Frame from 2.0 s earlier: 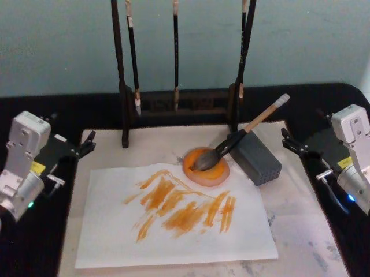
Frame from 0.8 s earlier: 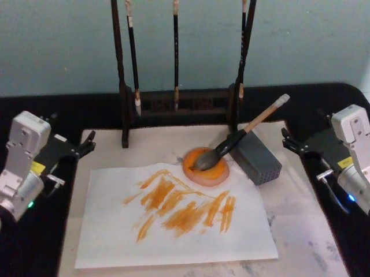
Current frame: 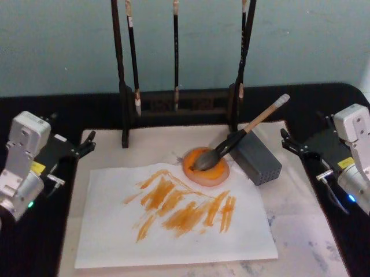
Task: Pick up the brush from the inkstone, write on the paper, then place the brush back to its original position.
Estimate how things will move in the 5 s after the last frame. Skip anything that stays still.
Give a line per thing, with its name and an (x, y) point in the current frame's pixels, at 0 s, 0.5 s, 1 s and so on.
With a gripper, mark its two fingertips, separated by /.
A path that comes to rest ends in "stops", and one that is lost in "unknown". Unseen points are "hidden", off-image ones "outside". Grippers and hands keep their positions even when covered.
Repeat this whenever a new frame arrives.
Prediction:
large calligraphy brush with wooden handle: (237, 136) (237, 136) (237, 136) (237, 136) (237, 136) (237, 135) (237, 135) (237, 134) (237, 132) (234, 122) (221, 116)
robot's right gripper: (283, 129)/(316, 110) (274, 127)/(304, 120) (270, 114)/(289, 125) (263, 101)/(278, 117) (254, 98)/(269, 115) (252, 98)/(267, 114) (254, 100)/(265, 112) (258, 104)/(262, 108) (259, 105)/(262, 108) (257, 88)/(259, 90) (237, 70)/(241, 70)

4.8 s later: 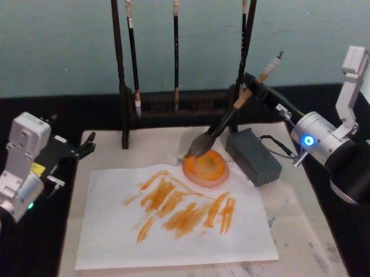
large calligraphy brush with wooden handle: (230, 113) (207, 120) (182, 131) (162, 148) (155, 155) (150, 160) (146, 165) (150, 164) (155, 160) (161, 156) (166, 151)
robot's right gripper: (248, 73)/(252, 75) (213, 77)/(218, 76) (180, 91)/(184, 88) (153, 108)/(158, 104) (140, 124)/(145, 119) (135, 129)/(139, 124) (134, 130)/(139, 125) (138, 129)/(142, 125) (143, 126)/(147, 121) (150, 123)/(154, 119) (156, 120)/(160, 115)

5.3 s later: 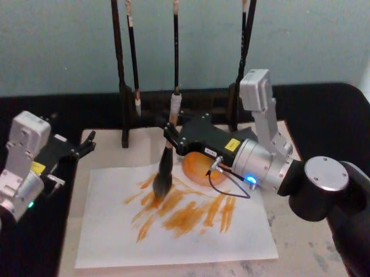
large calligraphy brush with wooden handle: (168, 148) (182, 123) (219, 109) (234, 112) (237, 117) (238, 121) (241, 125) (244, 127) (244, 128) (241, 130) (239, 132)
robot's right gripper: (158, 116)/(162, 111) (176, 89)/(181, 86) (226, 70)/(231, 69) (253, 73)/(258, 74) (258, 86)/(261, 89) (258, 91)/(261, 94) (262, 95)/(265, 98) (267, 96)/(270, 99) (267, 97)/(269, 100) (263, 98)/(266, 101) (260, 101)/(263, 104)

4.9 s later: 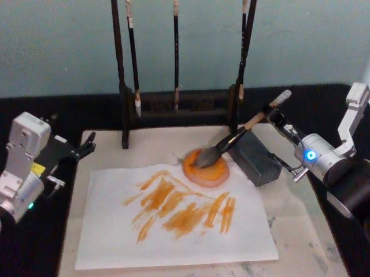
robot's right gripper: (260, 100)/(263, 103) (260, 103)/(263, 106) (261, 103)/(263, 106) (256, 98)/(266, 109) (254, 95)/(269, 112) (259, 102)/(274, 118) (271, 113)/(290, 126) (256, 115)/(286, 111) (244, 124)/(277, 112) (241, 127)/(274, 115) (242, 127)/(274, 114)

